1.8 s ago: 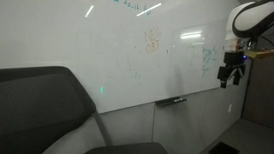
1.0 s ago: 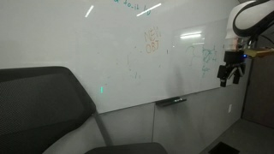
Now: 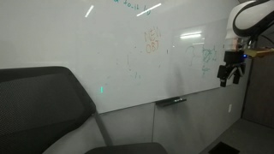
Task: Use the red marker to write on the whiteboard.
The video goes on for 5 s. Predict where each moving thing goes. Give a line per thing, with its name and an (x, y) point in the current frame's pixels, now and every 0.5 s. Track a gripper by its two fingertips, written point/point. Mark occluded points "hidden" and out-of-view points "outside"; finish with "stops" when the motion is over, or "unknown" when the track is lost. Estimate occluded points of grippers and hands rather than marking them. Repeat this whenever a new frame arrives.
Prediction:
gripper: (235, 83)/(224, 87) (235, 83)/(224, 87) (233, 85)/(222, 89) (218, 89)/(210, 95) (197, 96)/(194, 103) (183, 106)/(183, 114) (170, 118)/(173, 128) (161, 131)/(166, 142) (152, 135)/(157, 148) (146, 140)/(151, 152) (146, 142)/outside

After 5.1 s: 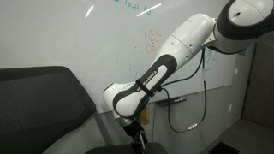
gripper: (146, 142)/outside (145, 144)/outside (149, 145)/outside (154, 152)/outside outside outside (146, 152)/outside outside outside outside outside

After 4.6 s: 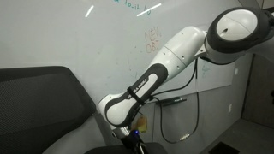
red marker: hidden hidden hidden hidden hidden (139, 125) (140, 101) (143, 89) (144, 85) (143, 81) (140, 75)
gripper: outside outside outside outside (147, 152)/outside (142, 126)/(142, 129) (144, 102)/(143, 104) (147, 90)/(146, 92) (147, 87)/(146, 90) (146, 83)/(145, 86) (144, 75)/(143, 78)

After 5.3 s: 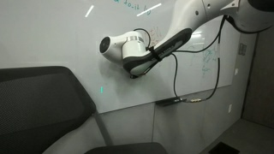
red marker: (138, 71) (139, 70) (145, 73) (153, 74) (156, 73) (155, 71) (152, 71) (150, 68) (148, 64) (151, 67) (165, 69)
gripper: (143, 71)/(142, 74) (143, 69)/(142, 72) (149, 73)/(148, 76) (157, 75)/(157, 78) (161, 73)/(160, 76) (159, 70)/(158, 74) (156, 71)/(155, 74) (154, 69)/(153, 72) (152, 64)/(151, 67) (154, 67)/(154, 70) (167, 71)/(166, 75)

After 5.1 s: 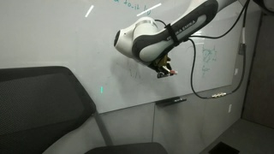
red marker: (168, 70) (183, 78) (174, 101) (166, 118) (159, 133) (154, 146) (147, 151) (145, 149) hidden hidden hidden
gripper: (172, 71)/(172, 74) (187, 79)/(186, 82) (176, 102)/(176, 106) (168, 122)/(169, 125) (162, 136)/(163, 139) (159, 149)/(159, 152) outside (150, 152)/outside outside stops

